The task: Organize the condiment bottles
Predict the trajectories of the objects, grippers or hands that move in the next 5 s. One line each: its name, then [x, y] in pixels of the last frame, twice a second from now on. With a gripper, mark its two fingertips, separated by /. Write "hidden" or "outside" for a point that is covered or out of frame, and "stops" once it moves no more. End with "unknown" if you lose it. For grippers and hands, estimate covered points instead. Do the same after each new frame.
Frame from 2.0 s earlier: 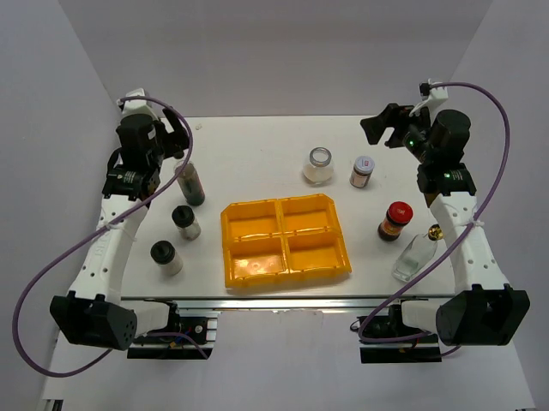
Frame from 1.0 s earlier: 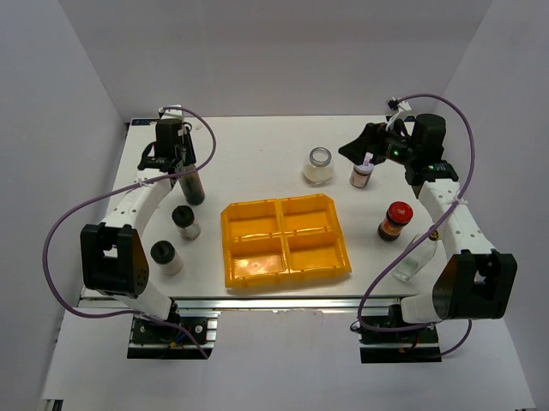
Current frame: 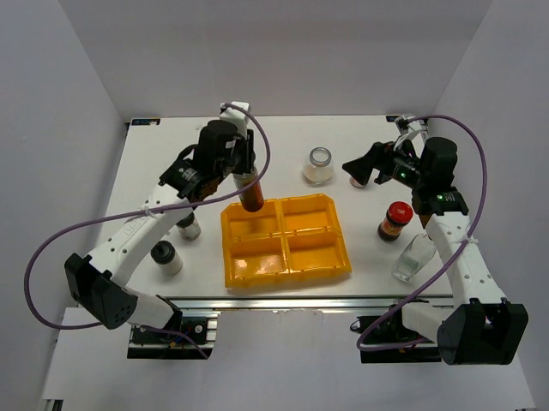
dark sauce bottle with black cap: [248, 185] [261, 205] [267, 208] stops
clear glass bottle with gold spout: [416, 255] [416, 255] [416, 255] [416, 255] [416, 255] [416, 255] [416, 255] [416, 255] [414, 256] [405, 248] [382, 223]
robot's left gripper: [241, 153]/[254, 155] [257, 174]/[269, 177] [267, 181]/[283, 187] [254, 175]/[283, 184] [205, 161]/[239, 157] [187, 165]/[216, 156] [183, 170]/[212, 161] [182, 170]/[211, 161] [180, 171]/[209, 162] [177, 173]/[207, 163] [173, 171]/[203, 161]
robot's right gripper: [344, 164]/[362, 158] [346, 163]/[366, 159] [348, 171]/[369, 169] [353, 168]/[377, 167] [397, 151]/[427, 159] [433, 177]/[467, 194] [420, 218]/[452, 233] [426, 216]/[446, 225] [429, 223]/[441, 229] [428, 220]/[440, 226] [405, 177]/[418, 180]

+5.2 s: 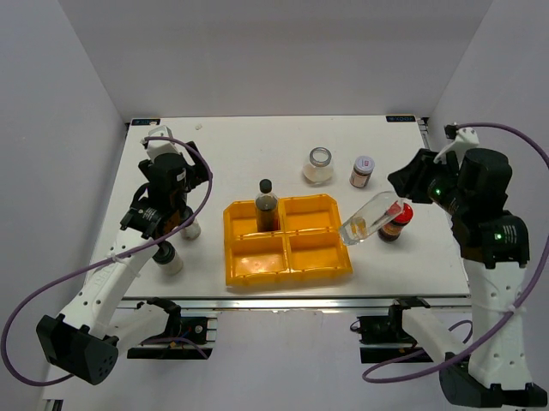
clear glass bottle with gold spout: [375, 215] [336, 220] [285, 224] [249, 210] [241, 201] [244, 207] stops
black-capped shaker: [186, 223] [186, 223] [186, 223] [186, 223] [186, 223] [186, 223] [186, 223] [186, 223] [186, 222] [185, 203] [205, 145]
robot's left gripper: [172, 171]/[202, 160] [170, 172]/[200, 161] [163, 178]/[192, 164] [142, 191]/[167, 169] [136, 195]/[160, 171] [143, 200]/[166, 176] [155, 202]/[179, 180] [165, 211]/[190, 192] [171, 228]/[194, 211] [176, 225]/[193, 214] [164, 144]/[183, 129]
robot's right gripper: [390, 175]/[402, 176] [338, 177]/[347, 173] [268, 197]/[276, 189] [227, 180]/[234, 170] [218, 179]/[225, 170] [224, 189]/[231, 180] [224, 182]/[244, 161] [251, 155]/[277, 133] [299, 155]/[328, 142] [313, 157]/[342, 148] [321, 160]/[351, 150]

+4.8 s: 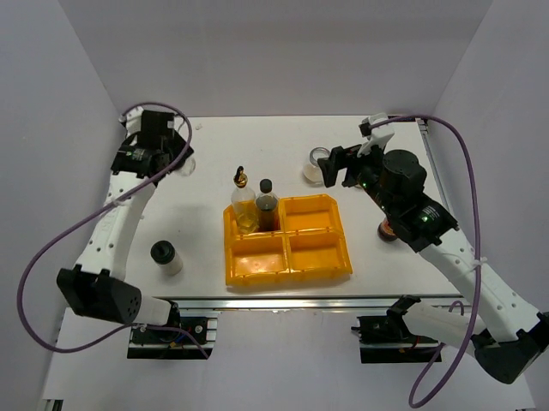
black-capped shaker: [180, 160] [261, 109] [315, 165] [308, 203] [305, 208] [302, 212] stops
robot's left gripper: [167, 167]/[185, 153] [245, 109]/[269, 105] [304, 159]/[326, 167] [299, 196]/[319, 205] [296, 202]/[316, 209] [292, 207]/[311, 214] [291, 199]/[317, 208] [299, 149]/[330, 157] [145, 169]/[174, 149] [145, 251]/[170, 232] [153, 267]/[175, 249]
robot's right gripper: [319, 158]/[348, 149] [337, 157]/[368, 152] [396, 181]/[424, 195] [388, 187]/[415, 199] [386, 188]/[414, 200] [387, 188]/[414, 200] [387, 188]/[414, 200] [384, 188]/[411, 199] [377, 188]/[405, 196] stops

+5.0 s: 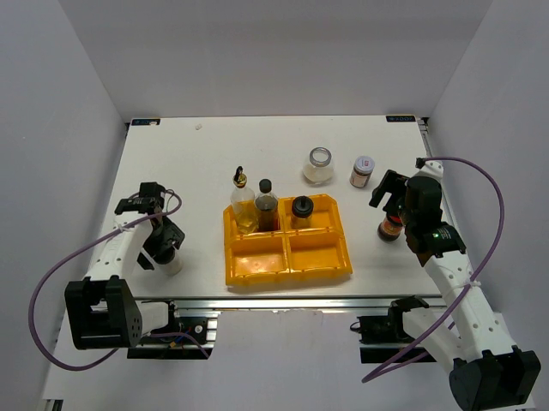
black-capped shaker: [166, 258] [165, 225] [161, 152] [241, 136] [299, 164] [330, 189] [323, 199] [321, 206] stops
robot's left gripper: [153, 267]/[175, 249] [155, 262]/[174, 248] [147, 170]/[165, 152] [252, 123]/[276, 116] [322, 156]/[345, 162] [317, 182]/[338, 190] [309, 193]/[330, 201] [308, 200]/[328, 209] [304, 202]/[329, 213] [312, 175]/[338, 186] [190, 131]/[223, 122]
robot's right gripper: [375, 191]/[402, 200] [377, 190]/[404, 199] [378, 189]/[405, 198] [390, 191]/[417, 203] [408, 198]/[434, 214] [408, 198]/[433, 214] [404, 200]/[429, 216] [402, 200]/[427, 216] [400, 201]/[425, 216] [399, 204]/[425, 219] [399, 204]/[416, 214]

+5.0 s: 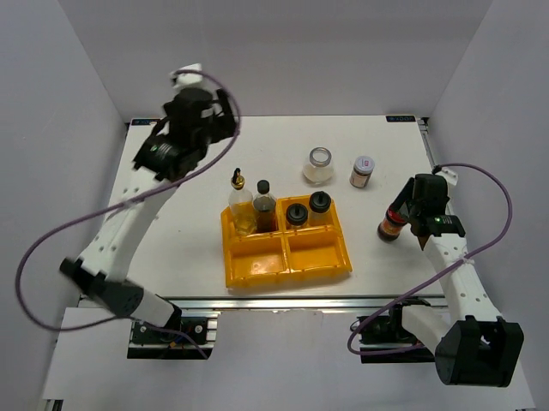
red-lidded sauce jar: [395, 221] [394, 219] [395, 220] [395, 223] [334, 220] [275, 233] [251, 251] [248, 254] stops
robot's left gripper: [199, 127]/[232, 120] [144, 183]/[169, 162] [146, 184]/[169, 164] [147, 193]/[169, 172] [151, 200]/[173, 180] [153, 198]/[175, 178] [155, 198]/[176, 178] [156, 196]/[177, 176] [157, 196]/[177, 176] [156, 195]/[176, 175] [156, 198]/[177, 179]
robot's right gripper: [399, 204]/[417, 214] [388, 200]/[413, 212] [386, 206]/[412, 217] [389, 214]/[411, 223] [340, 192]/[362, 188] [259, 248]/[273, 231] [242, 252]/[256, 235] [236, 259]/[252, 239] [246, 232]/[265, 209] [370, 163]/[397, 168] [354, 154]/[379, 158]

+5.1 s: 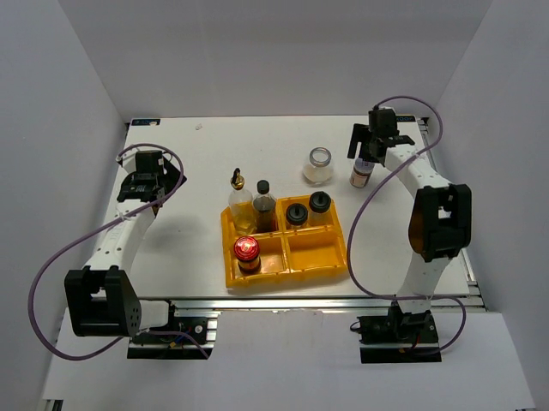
small white-lidded spice jar: [362, 172] [363, 172] [363, 176] [295, 223] [274, 251] [271, 257] stops
robot's right gripper: [354, 155]/[379, 158] [355, 169]/[374, 171] [359, 171]/[379, 173] [283, 237]/[297, 223] [265, 257]/[279, 242] [259, 258]/[275, 240] [282, 218]/[306, 202] [319, 152]/[345, 151] [310, 150]/[334, 149] [308, 157]/[331, 155] [313, 159]/[333, 156]

